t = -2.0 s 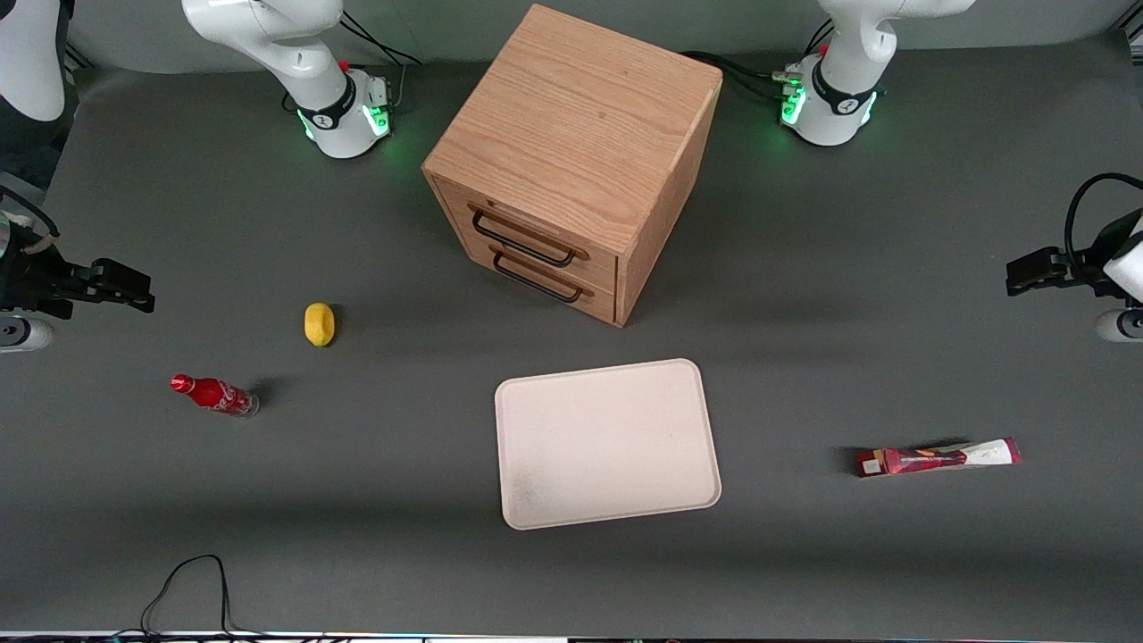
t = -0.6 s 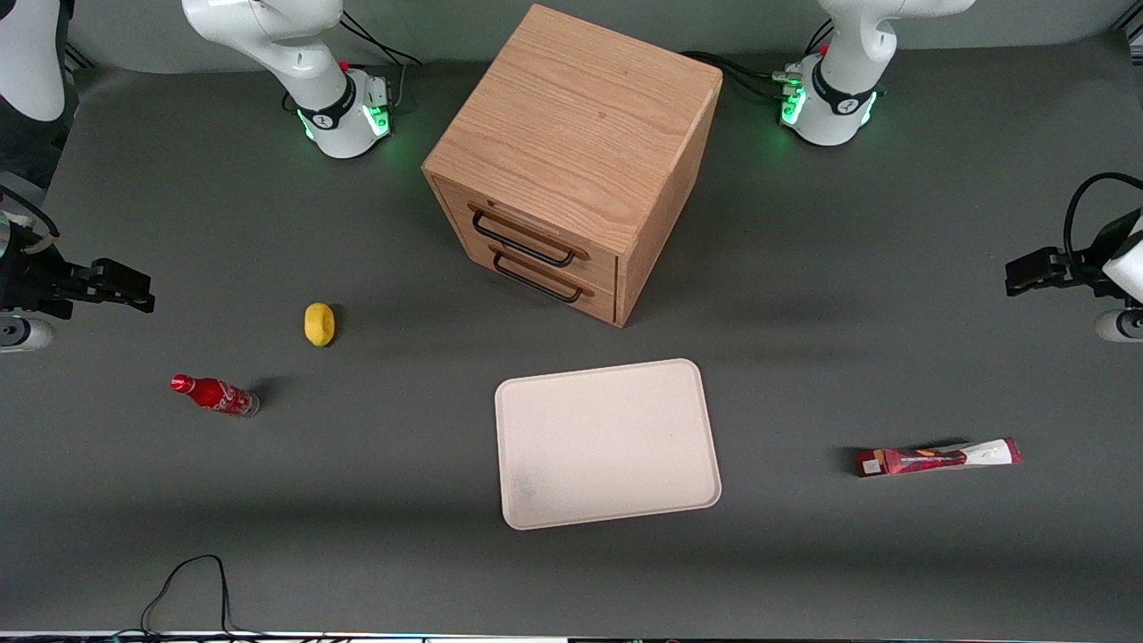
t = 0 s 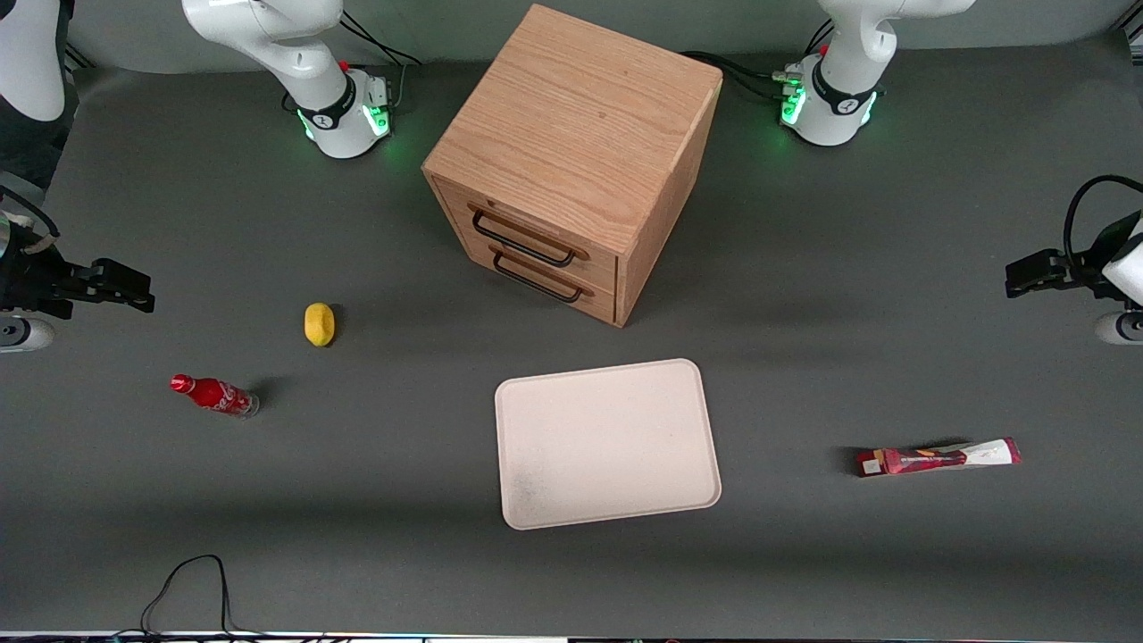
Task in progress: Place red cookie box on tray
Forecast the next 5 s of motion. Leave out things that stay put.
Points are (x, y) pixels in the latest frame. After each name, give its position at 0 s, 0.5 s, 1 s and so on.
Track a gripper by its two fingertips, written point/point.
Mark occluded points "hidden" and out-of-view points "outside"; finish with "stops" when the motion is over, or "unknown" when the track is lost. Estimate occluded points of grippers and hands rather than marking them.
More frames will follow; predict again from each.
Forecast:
gripper: (1011, 291)/(1093, 291) (1044, 294)/(1128, 303) (1121, 311)/outside (1122, 323)/outside (1068, 341)/(1111, 399) (995, 387)/(1019, 445) (978, 411)/(988, 469) (958, 424)/(966, 478) (942, 424)/(949, 475) (943, 443)/(947, 465) (945, 454)/(945, 456)

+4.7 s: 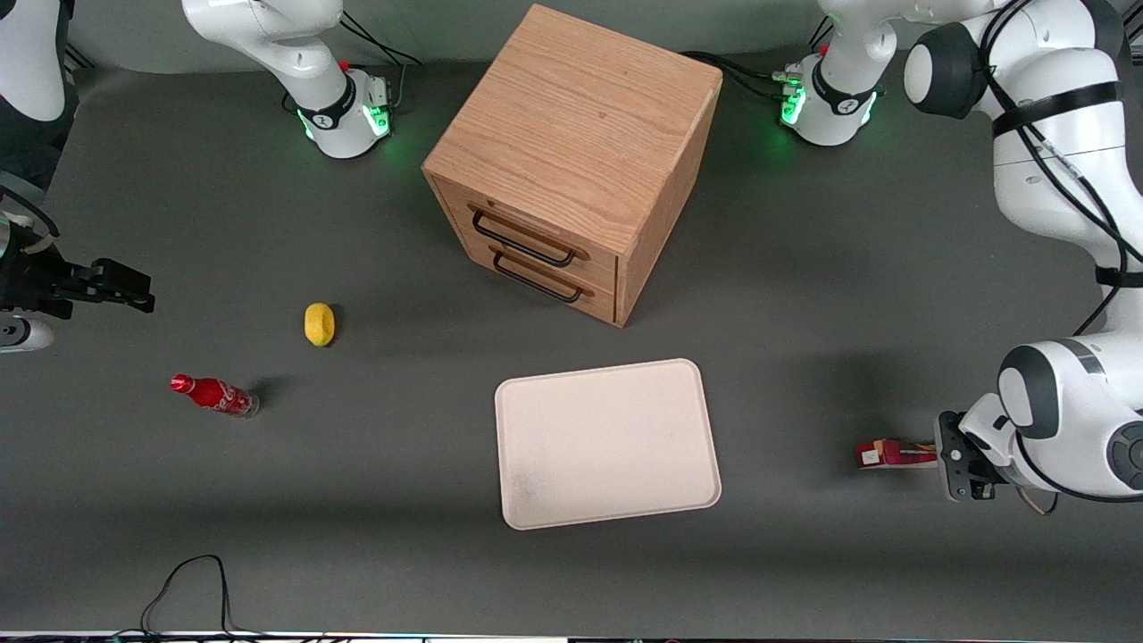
red cookie box: (938, 452) (945, 442) (979, 406) (1023, 350) (1041, 323) (1046, 303) (1016, 283) (949, 294) (803, 362) (729, 410) (697, 429)
gripper: (944, 452)/(945, 459) (947, 453)/(947, 455) (998, 405)/(998, 407) (1062, 336)/(1063, 338) (1055, 318)/(1057, 319) (1048, 291)/(1051, 291) (1022, 270)/(1025, 270) (944, 284)/(947, 284) (793, 362)/(795, 361) (724, 405)/(726, 405) (694, 426)/(696, 425)

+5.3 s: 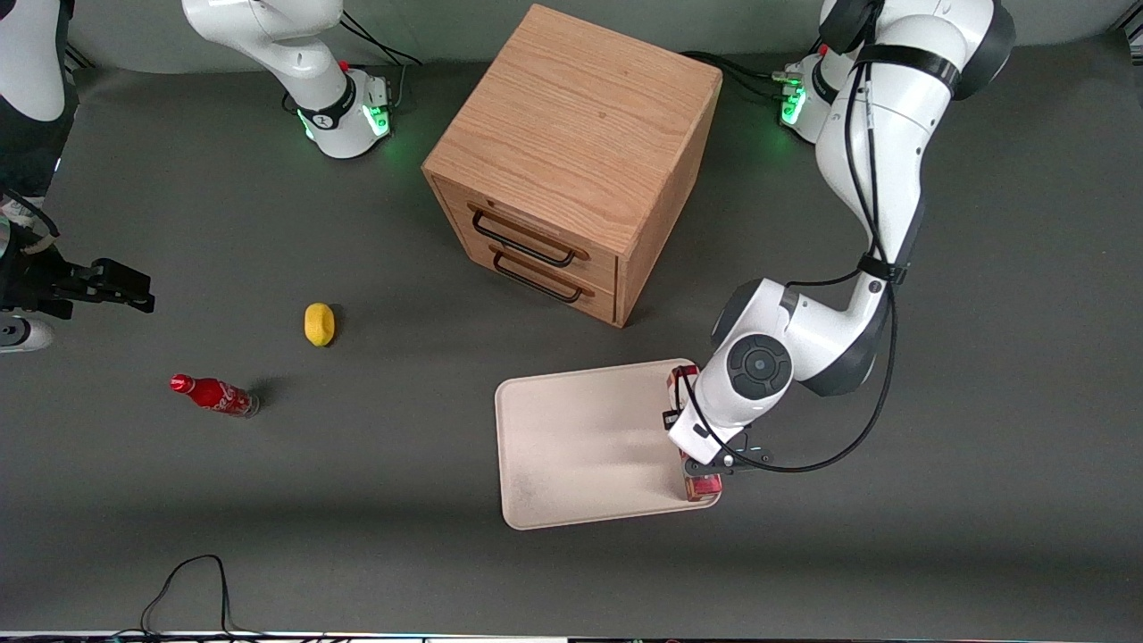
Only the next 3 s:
gripper: (692, 427)/(694, 427) (688, 427)/(698, 426) (670, 430)/(719, 423) (678, 428)/(730, 423) (754, 398)/(813, 395) (863, 342)/(928, 338) (947, 322)/(1016, 322)

